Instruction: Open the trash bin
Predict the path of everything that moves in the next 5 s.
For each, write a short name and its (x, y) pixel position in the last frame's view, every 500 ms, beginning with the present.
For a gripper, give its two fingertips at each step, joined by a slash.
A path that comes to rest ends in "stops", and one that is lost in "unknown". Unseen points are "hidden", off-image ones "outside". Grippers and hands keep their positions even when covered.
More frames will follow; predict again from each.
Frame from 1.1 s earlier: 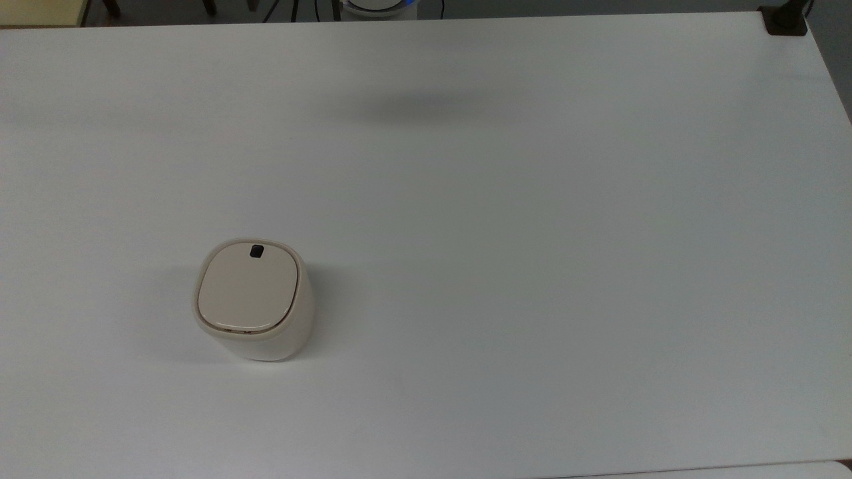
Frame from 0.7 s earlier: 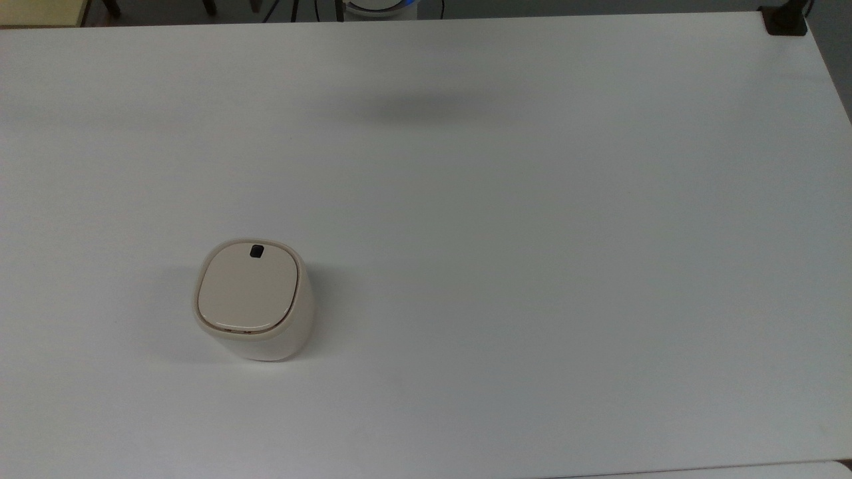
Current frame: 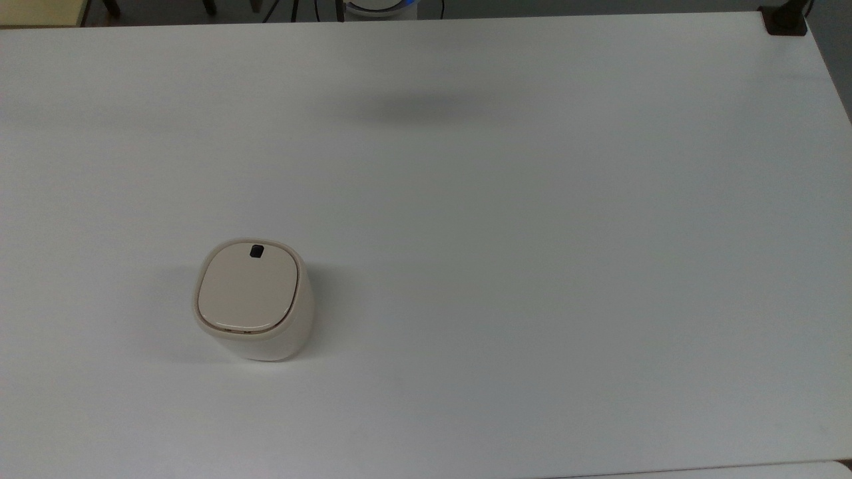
cream trash bin lid: (248, 286) (248, 286) (248, 286) (248, 286) (248, 286) (248, 287) (241, 293) (228, 306) stops
gripper: (262, 12)/(338, 20) (264, 20)/(339, 27) (282, 37)/(324, 41) (299, 145)/(300, 146) (256, 228)/(256, 229) (252, 270)/(253, 271) (249, 270)/(250, 270) (238, 169)/(239, 170) (306, 63)/(339, 78) (318, 43)/(392, 51) (308, 46)/(383, 48)

